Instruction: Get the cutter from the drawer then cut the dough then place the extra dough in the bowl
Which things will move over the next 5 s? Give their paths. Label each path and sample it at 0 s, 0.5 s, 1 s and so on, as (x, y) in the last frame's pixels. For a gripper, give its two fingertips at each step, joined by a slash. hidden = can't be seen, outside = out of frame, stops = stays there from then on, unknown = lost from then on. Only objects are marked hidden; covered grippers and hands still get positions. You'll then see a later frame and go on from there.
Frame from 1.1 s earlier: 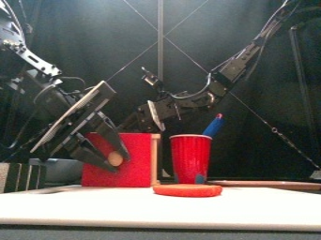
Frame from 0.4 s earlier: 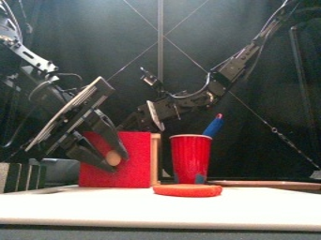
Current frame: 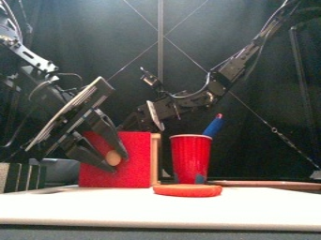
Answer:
round metal cutter with handle: hidden hidden hidden hidden hidden hidden hidden hidden (118, 143) (133, 109) (206, 119)
robot's left gripper: (97, 157)/(116, 138) (93, 154)/(119, 126) (89, 103)/(99, 71) (90, 58)/(83, 28) (81, 39)/(65, 11) (81, 39)/(65, 11) (81, 40)/(65, 12) (80, 42)/(64, 14) (80, 47)/(65, 20) (81, 50)/(67, 24) (83, 57)/(74, 34)
robot's right gripper: (119, 129)/(120, 129) (119, 129)/(119, 129) (116, 126)/(117, 126) (115, 100)/(120, 106) (128, 114)/(132, 120) (127, 122)/(131, 127) (128, 132)/(132, 136) (128, 135)/(131, 137) (124, 115)/(125, 117) (139, 83)/(140, 86) (209, 83)/(207, 86)

